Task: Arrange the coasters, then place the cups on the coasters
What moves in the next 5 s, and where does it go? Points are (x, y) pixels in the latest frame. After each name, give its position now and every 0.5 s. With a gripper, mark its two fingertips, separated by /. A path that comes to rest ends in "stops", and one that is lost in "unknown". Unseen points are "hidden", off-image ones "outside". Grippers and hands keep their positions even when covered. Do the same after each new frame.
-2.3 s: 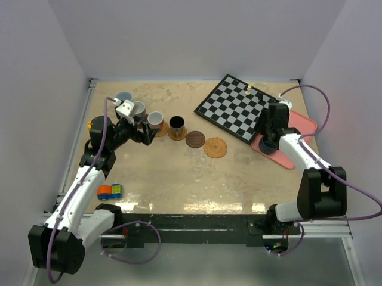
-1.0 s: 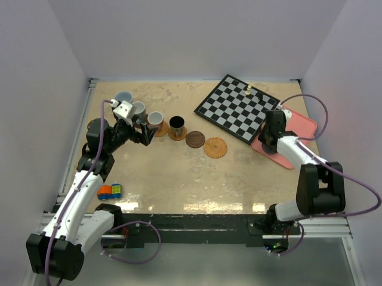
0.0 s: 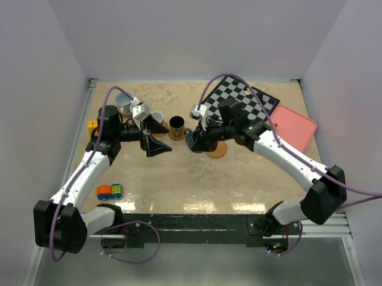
dark blue mug: (196, 141) (190, 159) (189, 165) (189, 164) (186, 147) (182, 138) (181, 137) (188, 128) (200, 117) (201, 127) (197, 133)
robot's left gripper: (169, 131)/(172, 148) (179, 147)/(178, 163) (182, 159)/(182, 160) (183, 158)/(183, 159) (175, 145)/(176, 147) (171, 137)/(172, 139) (172, 140)/(174, 141) (172, 138)/(182, 148) (166, 125)/(181, 143) (135, 114)/(154, 122) (135, 115)/(154, 122)
robot's right gripper: (192, 148)/(193, 147) (185, 169)/(185, 169) (188, 174)/(188, 173) (187, 170)/(191, 158) (205, 132)/(217, 125) (192, 131)/(203, 129) (183, 133)/(191, 131) (186, 134)/(187, 133) (210, 107)/(211, 107) (204, 122)/(205, 121) (200, 123)/(201, 122)

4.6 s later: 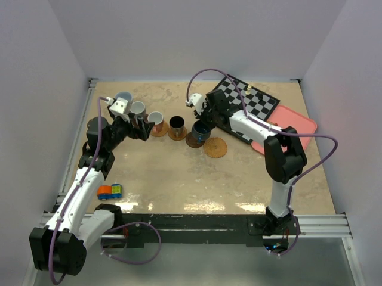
dark blue mug: (201, 131) (195, 134) stops
robot's right gripper: (204, 123)/(205, 122) (198, 124)/(198, 123) (197, 128)/(198, 127) (198, 128)/(198, 127) (198, 128)/(199, 128) (199, 128)/(199, 128) (198, 128)/(200, 125) (196, 128)/(201, 120) (198, 122)/(204, 113) (198, 127)/(211, 122) (197, 135)/(211, 134)

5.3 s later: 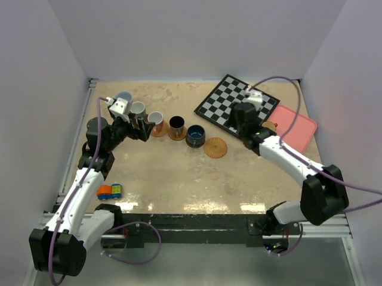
small orange cup: (269, 128) (269, 128) (269, 128) (269, 129) (256, 118) (226, 117) (190, 150) (187, 161) (188, 160) (188, 160) (185, 148)
robot's left gripper: (136, 114)/(154, 123) (135, 114)/(154, 122) (135, 114)/(153, 122) (135, 114)/(153, 122) (136, 114)/(154, 123) (169, 119)/(178, 133) (179, 136)/(177, 151) (182, 147)/(179, 155) (182, 151)/(180, 156) (181, 155)/(181, 156) (176, 143)/(176, 144)
robot's right gripper: (232, 117)/(244, 119) (270, 118)/(278, 122) (276, 126)/(281, 130) (274, 128)/(278, 131) (275, 130)/(276, 130) (220, 107)/(221, 106) (187, 147)/(187, 147) (183, 156)/(183, 155) (184, 156)/(184, 155) (185, 158)/(184, 152) (201, 131)/(210, 124)

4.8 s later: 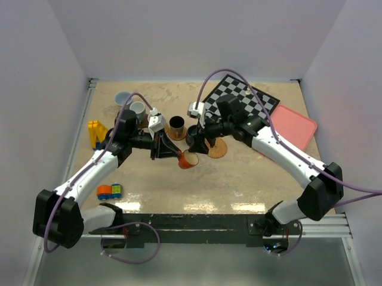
small orange cup: (188, 159) (183, 138) (176, 135) (176, 134) (178, 135) (214, 116) (218, 131) (218, 143) stops
robot's left gripper: (181, 153)/(181, 154) (176, 137)/(176, 138) (171, 137)/(172, 137) (171, 136)/(172, 137) (169, 134)/(182, 148) (165, 126)/(180, 144) (164, 126)/(178, 143) (165, 127)/(178, 145) (166, 128)/(178, 146) stops
robot's right gripper: (189, 149)/(192, 137) (193, 125)/(202, 123) (186, 129)/(193, 129) (180, 134)/(185, 133) (182, 135)/(182, 135) (219, 110)/(220, 110) (222, 126)/(222, 126) (220, 138)/(220, 138) stops

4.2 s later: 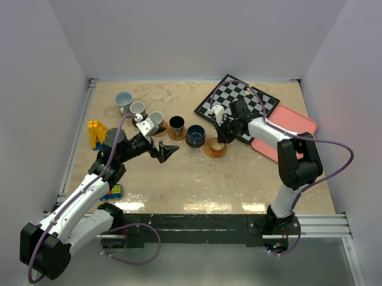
robot's right gripper: (219, 141)/(219, 140) (219, 140)/(219, 139) (218, 139)/(219, 139) (219, 138)/(219, 137) (217, 139)/(222, 133) (219, 129)/(228, 124) (227, 129)/(233, 129) (221, 138)/(227, 138) (222, 141)/(225, 141) (223, 139)/(224, 139) (220, 139)/(221, 139)

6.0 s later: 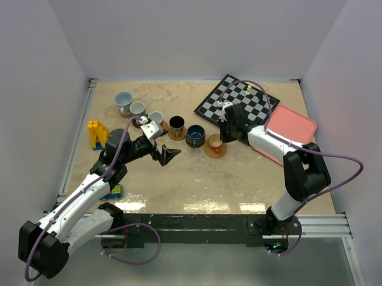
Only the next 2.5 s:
robot's left gripper: (169, 132)/(180, 150) (169, 132)/(181, 150) (169, 132)/(181, 150) (163, 128)/(178, 143) (121, 122)/(141, 122) (89, 112)/(114, 108)
robot's right gripper: (222, 138)/(222, 138) (222, 139)/(222, 139) (220, 140)/(228, 138) (217, 131)/(232, 128) (250, 112)/(266, 114) (269, 98)/(287, 100)

